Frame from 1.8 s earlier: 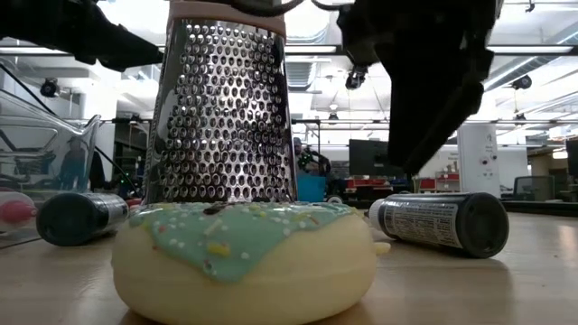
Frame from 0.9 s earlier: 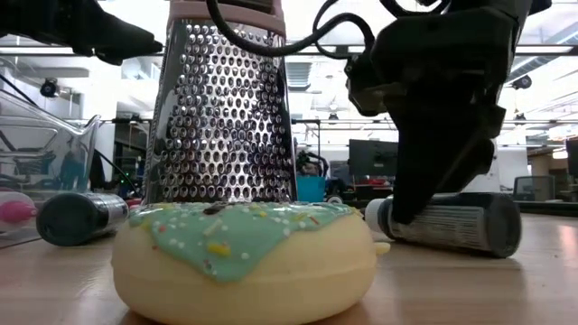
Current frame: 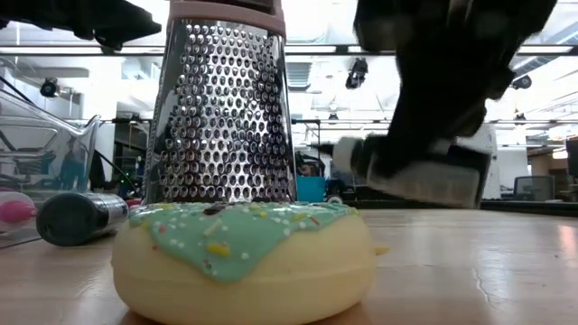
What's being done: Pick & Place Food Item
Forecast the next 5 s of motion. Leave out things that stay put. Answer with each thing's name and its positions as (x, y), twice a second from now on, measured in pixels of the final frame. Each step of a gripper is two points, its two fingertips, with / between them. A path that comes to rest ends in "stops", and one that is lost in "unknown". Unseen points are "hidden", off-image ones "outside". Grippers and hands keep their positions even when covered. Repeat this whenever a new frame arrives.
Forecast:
black bottle with white cap: (414, 170) (349, 18) hidden hidden hidden hidden hidden hidden hidden hidden (135, 4)
robot's left gripper: (162, 27)/(153, 17) outside outside outside outside outside outside outside outside outside outside
robot's right gripper: (383, 172)/(386, 176) (323, 16)/(326, 23) outside outside outside outside outside outside outside outside outside

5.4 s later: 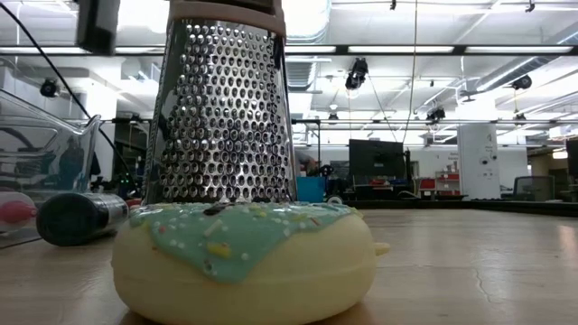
black bottle with white cap: (98, 11) (29, 49) hidden hidden hidden hidden hidden hidden hidden hidden hidden
clear plastic bin: (42, 166) (42, 166) (42, 166) (42, 166) (33, 168) (28, 169) stops
robot's left gripper: outside (67, 10)/outside outside outside outside outside outside outside (93, 26)/(73, 11) (157, 98)/(157, 93) (164, 132)/(170, 128)
robot's right gripper: outside outside outside outside outside outside outside outside outside outside/(394, 5) (411, 5)/(395, 20)

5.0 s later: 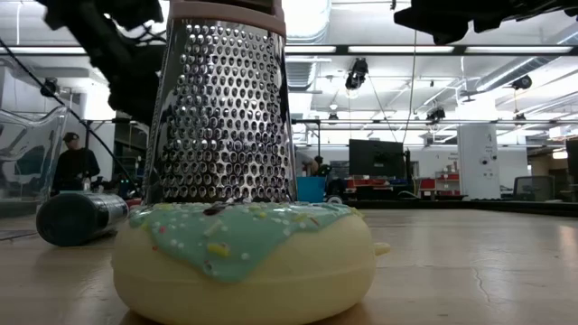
red and white carton: (157, 207) (157, 207) (157, 207) (157, 207) (157, 207) (157, 207) (157, 207) (151, 195) (152, 182) (163, 169) hidden
robot's left gripper: (164, 132)/(170, 128) (171, 152)/(179, 155) (166, 174)/(174, 179) (159, 187)/(166, 196) (154, 195)/(160, 205) (154, 195)/(159, 204) (156, 199)/(156, 200) (159, 179)/(159, 179) (165, 135)/(165, 135) (176, 114)/(176, 114) (201, 84)/(201, 84)
robot's right gripper: (411, 5)/(395, 20) (412, 9)/(396, 23) (412, 10)/(396, 23) (412, 9)/(396, 23) (410, 2)/(394, 15) outside/(393, 11) outside/(392, 4) stops

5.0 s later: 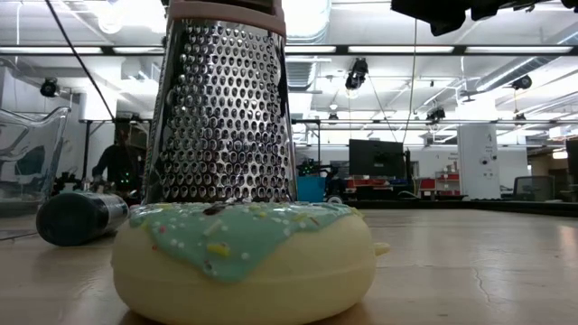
red and white carton: hidden hidden (290, 135) (300, 147) (298, 148) (303, 151) hidden hidden hidden hidden hidden
robot's left gripper: (201, 84)/(201, 84) (249, 99)/(249, 99) (283, 107)/(283, 107) (293, 118)/(293, 118) (293, 124)/(293, 124) (298, 123)/(298, 123) (270, 133)/(270, 133) (246, 149)/(246, 149) (248, 146)/(249, 147) (249, 122)/(253, 127) (271, 57)/(274, 55)
robot's right gripper: outside/(393, 7) outside/(394, 13) (412, 7)/(395, 21) (412, 7)/(395, 21) (411, 6)/(395, 20) (411, 5)/(395, 20) (411, 5)/(395, 19) (410, 2)/(394, 17) (410, 2)/(394, 18) (411, 5)/(395, 20) (405, 48)/(390, 57)

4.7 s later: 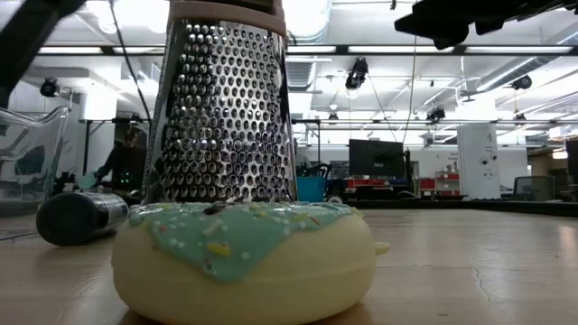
robot's left gripper: (266, 101)/(271, 103) (250, 39)/(251, 35) (200, 5)/outside (187, 35)/(175, 29) (185, 38)/(173, 33) (184, 34)/(172, 28) (182, 34)/(170, 28) stops
robot's right gripper: (412, 13)/(396, 27) (389, 71)/(378, 77) (341, 108)/(347, 116) (326, 127)/(334, 128) (325, 140)/(339, 144) (319, 173)/(340, 175) (335, 165)/(356, 167) (335, 169)/(357, 174) (334, 186)/(357, 190) (321, 199)/(344, 201) (325, 212)/(341, 212)

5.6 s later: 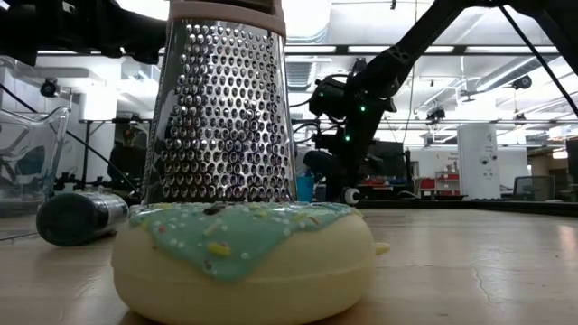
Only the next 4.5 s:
black bottle with white cap: (338, 194) (331, 157) (309, 110) hidden hidden hidden hidden hidden hidden hidden
robot's left gripper: (180, 33)/(168, 26) (180, 37)/(168, 31) (178, 43)/(165, 38) (168, 50)/(156, 46) (159, 52)/(146, 47) outside outside outside outside outside
robot's right gripper: (329, 201)/(336, 201) (322, 163)/(328, 163) (294, 114)/(300, 115) (275, 74)/(281, 75) (264, 17)/(268, 20) outside outside outside outside outside

